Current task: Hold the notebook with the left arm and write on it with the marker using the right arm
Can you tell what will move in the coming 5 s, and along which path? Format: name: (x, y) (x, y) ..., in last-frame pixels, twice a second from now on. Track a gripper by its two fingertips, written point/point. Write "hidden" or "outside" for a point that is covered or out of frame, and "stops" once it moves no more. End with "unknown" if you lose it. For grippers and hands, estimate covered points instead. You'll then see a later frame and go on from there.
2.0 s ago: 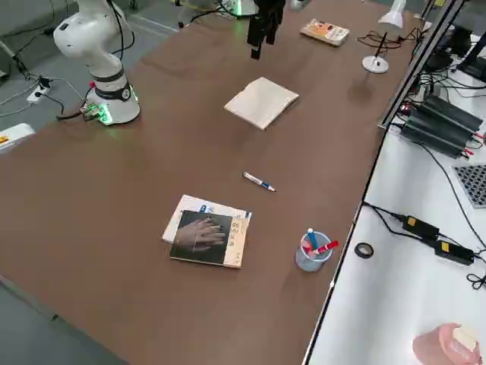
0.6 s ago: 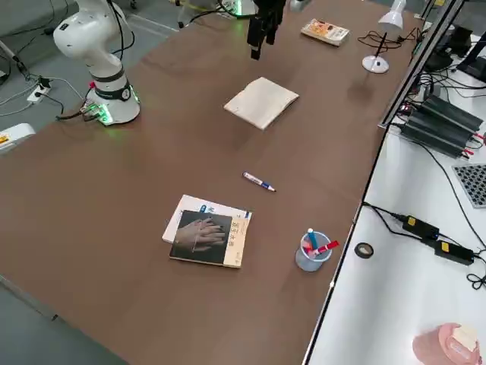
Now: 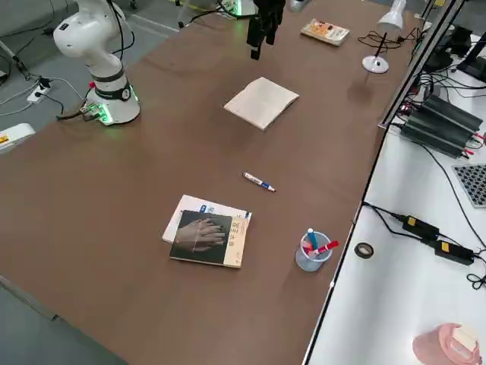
right gripper: outside outside outside (287, 21)/(289, 20) (285, 32)/(288, 31) (283, 45)/(285, 45) (281, 59)/(283, 59) (278, 69)/(281, 68) (276, 79)/(279, 77) (277, 85)/(279, 83) (278, 88)/(280, 86)

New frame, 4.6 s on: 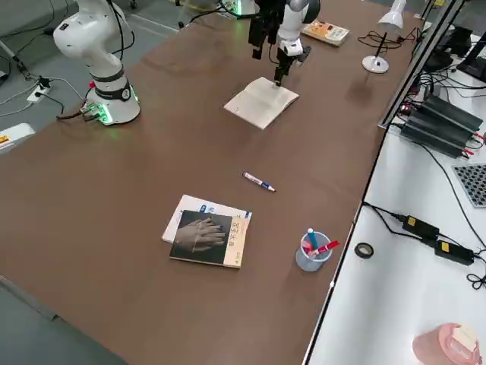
left gripper: (257, 59)/(272, 43) (257, 59)/(272, 43) (257, 58)/(272, 43) (257, 58)/(272, 43) (258, 61)/(273, 45) (258, 75)/(274, 59) (259, 89)/(275, 73) (259, 106)/(274, 89) (254, 132)/(268, 115) (249, 159)/(262, 141) (245, 171)/(258, 153)

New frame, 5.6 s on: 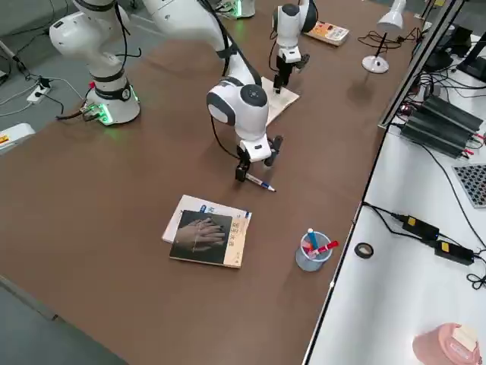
white and blue marker: (259, 182) (259, 182) (259, 182) (259, 182) (259, 182) (259, 182) (259, 182) (259, 183) (259, 180) (264, 161) hidden
left gripper: (239, 181)/(253, 163) (240, 182)/(254, 164) (241, 182)/(254, 165) (240, 184)/(254, 166) (240, 184)/(252, 168) (242, 183)/(250, 172) (245, 181)/(248, 176) (244, 181)/(248, 176) (245, 177)/(249, 172) (254, 156)/(258, 152) (256, 138)/(260, 134)

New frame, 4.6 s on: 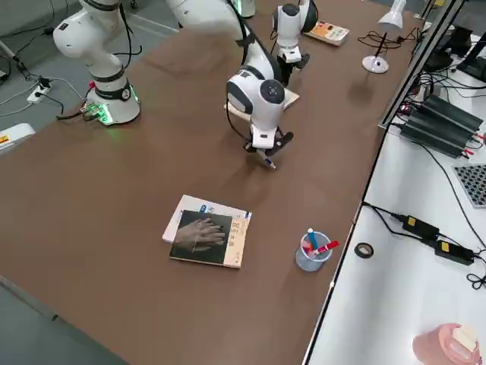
left gripper: (255, 151)/(260, 148) (256, 134)/(260, 131) (256, 117)/(260, 114) (257, 100)/(260, 97) (251, 97)/(255, 95) (245, 95)/(249, 93) (240, 93)/(245, 91) (237, 92)/(241, 90) stops

